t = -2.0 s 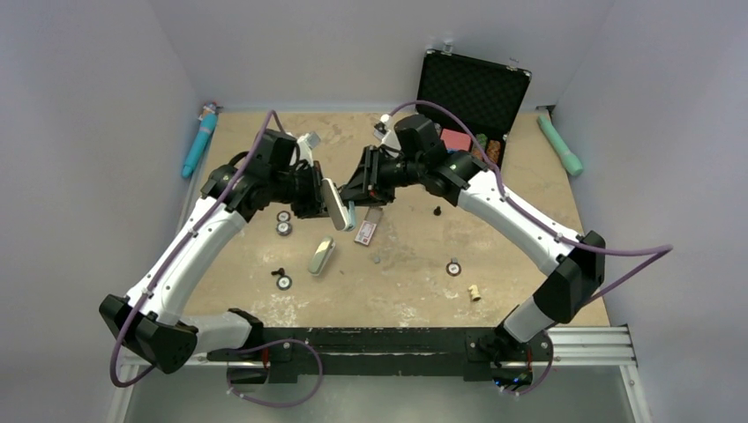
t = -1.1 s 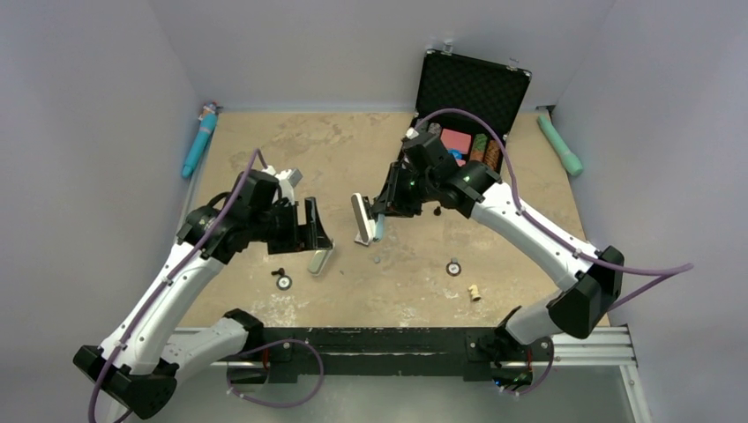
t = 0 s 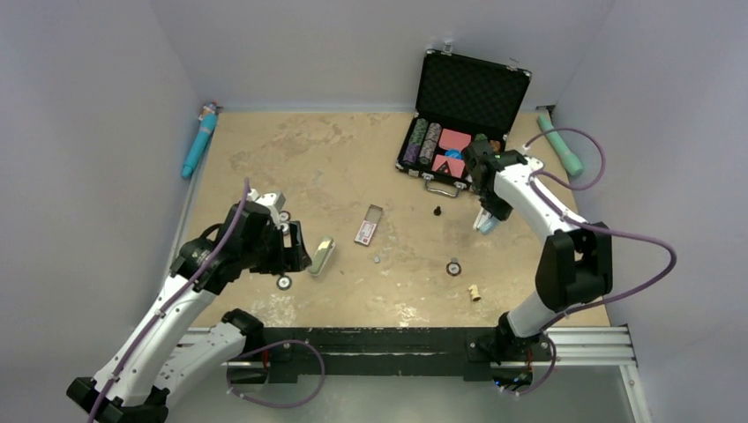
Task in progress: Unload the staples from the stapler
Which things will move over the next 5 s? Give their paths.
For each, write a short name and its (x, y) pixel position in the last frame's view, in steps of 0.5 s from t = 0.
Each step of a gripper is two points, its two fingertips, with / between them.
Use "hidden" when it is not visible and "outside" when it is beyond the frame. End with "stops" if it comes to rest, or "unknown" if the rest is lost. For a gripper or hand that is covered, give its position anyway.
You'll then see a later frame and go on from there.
light blue and white stapler: (487, 217) (498, 242) (496, 234) stops
robot's right gripper: (502, 214)/(506, 217) (512, 238)/(515, 240) (513, 236)/(517, 238) (479, 199)/(508, 213) (483, 202)/(507, 222) (502, 215)/(519, 233) (511, 212)/(516, 217) (488, 220)/(491, 222) (486, 211)/(492, 215) (491, 215)/(500, 220) (496, 223)/(498, 224)

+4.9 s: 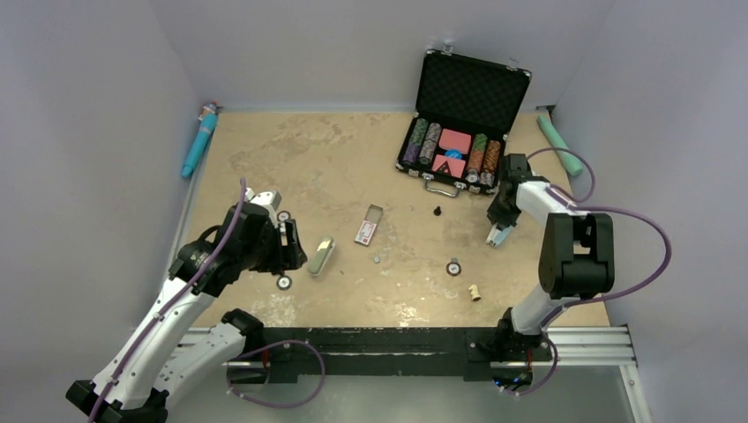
light blue and white stapler: (501, 231) (496, 222) hidden hidden (520, 229) stops
black chess pawn: (437, 210) (437, 210) hidden hidden hidden hidden (428, 227) (422, 233) (411, 235) (404, 231) (404, 230)
robot's right gripper: (495, 223)/(498, 225) (485, 216)/(492, 217) (457, 214)/(474, 209) (430, 210)/(449, 210) (419, 228)/(453, 228) (424, 244)/(456, 247) (432, 256)/(456, 259) (443, 250)/(460, 255) (450, 258)/(459, 261) (453, 261)/(457, 262) (446, 233)/(449, 234)

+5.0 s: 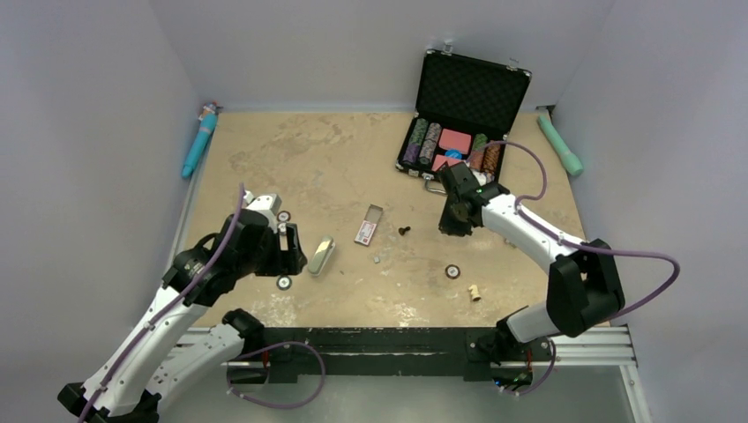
black chess pawn: (404, 230) (410, 234) (419, 235) (426, 231) (429, 228) (426, 232) (421, 235) stops
robot's right gripper: (445, 231)/(448, 232) (419, 205)/(423, 206) (388, 189)/(391, 190) (376, 191)/(379, 192) (373, 207)/(376, 208) (371, 211)/(374, 212) (370, 211)/(375, 212) (368, 210)/(377, 213) (375, 214)/(382, 215) (377, 239)/(385, 238) (369, 249)/(384, 246)

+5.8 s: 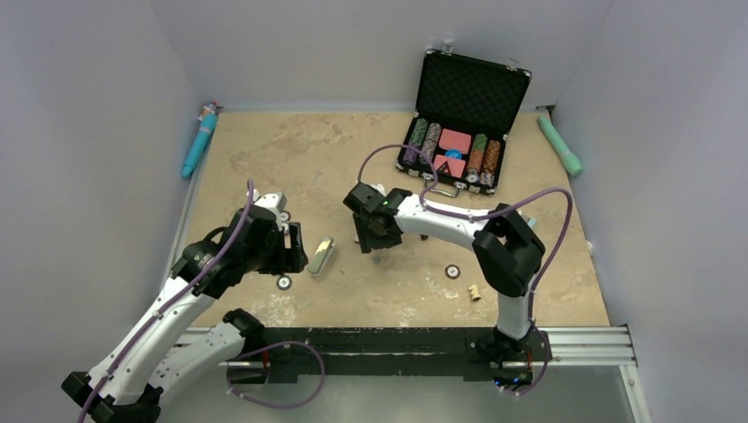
robot's left gripper: (278, 259)/(306, 260) (278, 259)/(306, 259) (278, 259)/(306, 259) (278, 259)/(306, 259) (278, 259)/(305, 260) (276, 259)/(304, 259) (283, 255)/(318, 257) (333, 225)/(363, 234) (358, 220)/(383, 231) (360, 222)/(379, 233) (362, 229)/(373, 235)
robot's right gripper: (369, 250)/(386, 246) (372, 256)/(383, 253) (372, 259)/(380, 256) (373, 259)/(378, 258) (376, 260)/(379, 259) (389, 264)/(393, 263) (398, 241)/(402, 241) (416, 215)/(420, 215) (429, 209)/(432, 209) (425, 210)/(428, 210) (430, 204)/(434, 204)

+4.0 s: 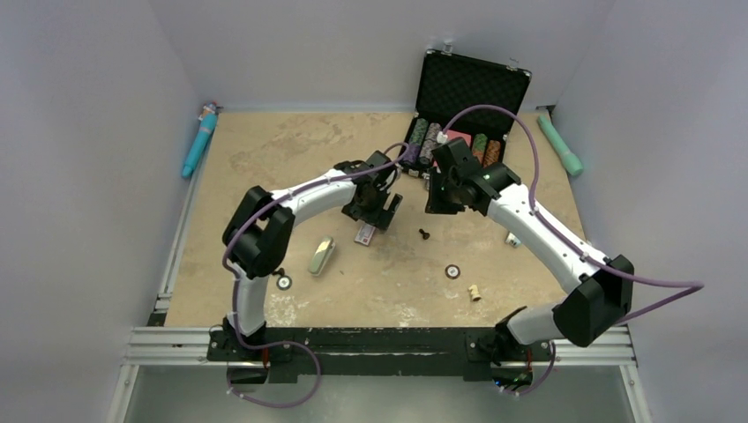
small red and white staple box: (368, 226) (368, 227) (369, 232) (371, 254) (372, 263) stops
robot's left gripper: (358, 220)/(383, 231) (360, 222)/(379, 232) (362, 231)/(373, 237) (367, 252)/(378, 262) (356, 238)/(380, 258) (286, 244)/(319, 253) (267, 251)/(302, 255) stops
robot's right gripper: (429, 209)/(433, 209) (424, 210)/(428, 210) (432, 204)/(435, 204) (439, 213)/(442, 213) (437, 213)/(441, 214) (399, 217)/(402, 217) (377, 234)/(380, 234) (375, 241)/(378, 241) (381, 254)/(384, 254) (374, 250)/(387, 251) (369, 228)/(382, 229)

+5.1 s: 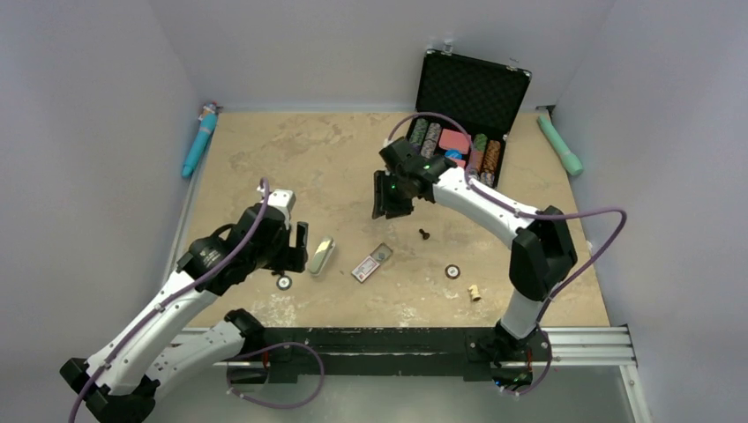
robot's left gripper: (275, 251)/(306, 256) (307, 262)/(327, 267) (331, 271)/(333, 272) (344, 279)/(344, 279) (349, 284)/(349, 284) stops
robot's right gripper: (376, 215)/(387, 215) (394, 207)/(396, 207) (394, 221)/(394, 221) (396, 229)/(396, 229) (396, 238)/(396, 238) (395, 244)/(395, 244) (391, 246)/(391, 246) stops

